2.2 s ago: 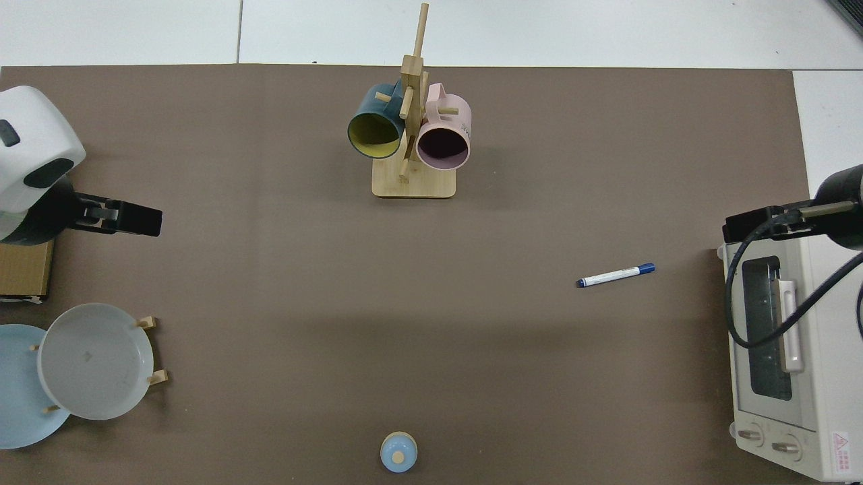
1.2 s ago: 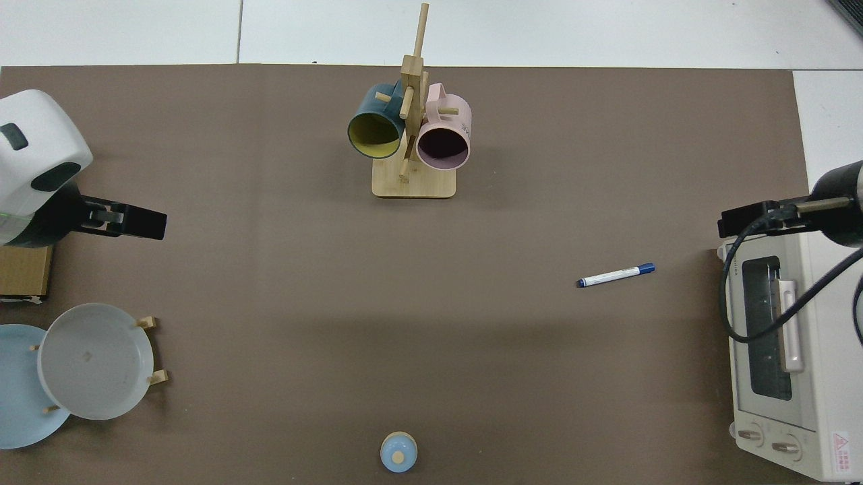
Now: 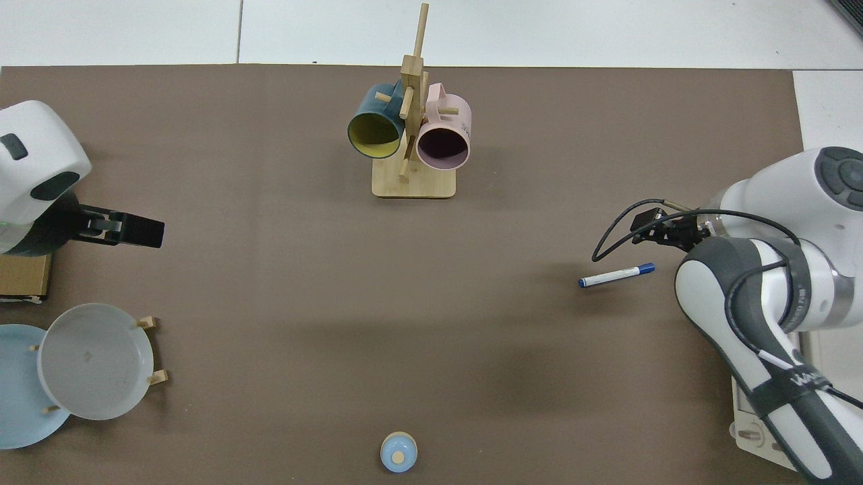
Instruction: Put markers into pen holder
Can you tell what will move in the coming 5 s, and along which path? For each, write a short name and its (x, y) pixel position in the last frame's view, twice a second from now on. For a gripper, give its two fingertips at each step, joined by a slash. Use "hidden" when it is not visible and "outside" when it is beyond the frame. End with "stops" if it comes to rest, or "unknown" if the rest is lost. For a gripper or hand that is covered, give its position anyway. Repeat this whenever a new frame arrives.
white marker with blue cap: (616, 276) (616, 276) (616, 276) (616, 276) (618, 272) (608, 272) (579, 262) (545, 255) (482, 256) (420, 260) (380, 288)
robot's left gripper: (157, 238)/(82, 229) (157, 244)/(82, 235) (151, 248)/(76, 240) (152, 250)/(77, 243) (152, 251)/(77, 243) (153, 250)/(79, 242) (171, 247)/(98, 237) (206, 263)/(146, 224) (219, 280)/(194, 211) (290, 317)/(283, 242) (342, 337)/(335, 263)
robot's right gripper: (685, 264)/(637, 240) (661, 270)/(623, 237) (662, 279)/(634, 241) (652, 288)/(632, 252) (642, 270)/(637, 259) (635, 269)/(632, 261) (609, 255)/(605, 247) (574, 250)/(570, 240) (517, 264)/(515, 253) (453, 269)/(452, 257) (416, 296)/(415, 285)

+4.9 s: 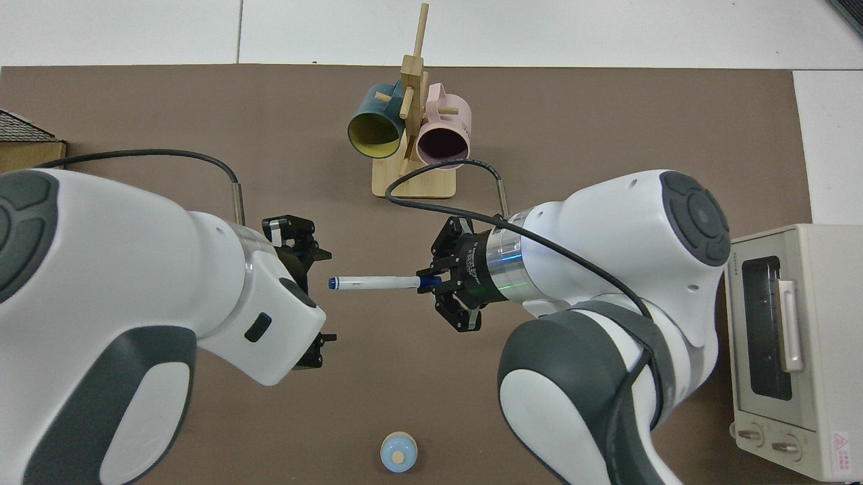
white marker with blue cap: (386, 283) (375, 293) (371, 298) (366, 299) (349, 292) (323, 284) (258, 272) (135, 251) (19, 232) hidden hidden
robot's left gripper: (328, 334)/(323, 259) (348, 339)/(342, 269) (350, 313)/(347, 293) (346, 310)/(344, 297) (329, 304)/(328, 291) (305, 295)/(303, 283) (238, 285)/(235, 273) (107, 268)/(103, 256) outside outside outside
robot's right gripper: (423, 290)/(423, 278) (415, 297)/(414, 285) (409, 304)/(407, 292) (410, 318)/(406, 290) (462, 333)/(440, 271) (621, 304)/(566, 270) (735, 267)/(672, 263) (788, 239)/(717, 234) (798, 231)/(725, 227) stops

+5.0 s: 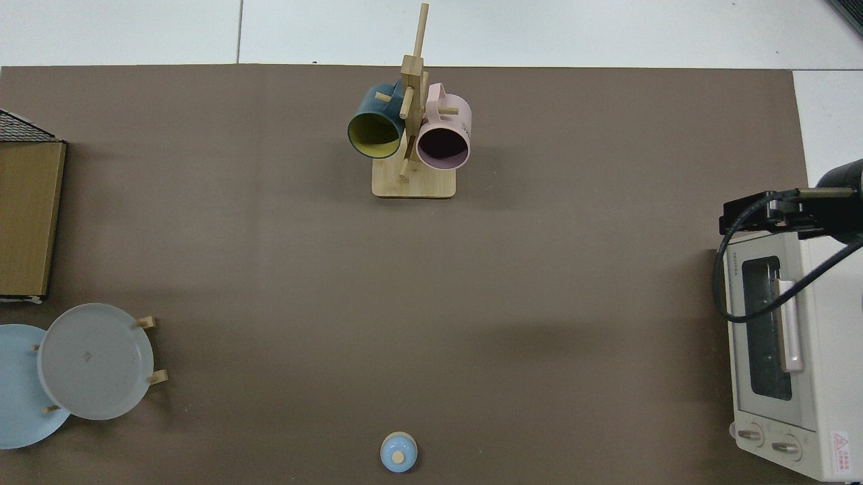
robot's left gripper: outside outside outside outside outside outside outside outside (62, 231)/outside (128, 231)/(56, 212) (136, 240)/(61, 229)

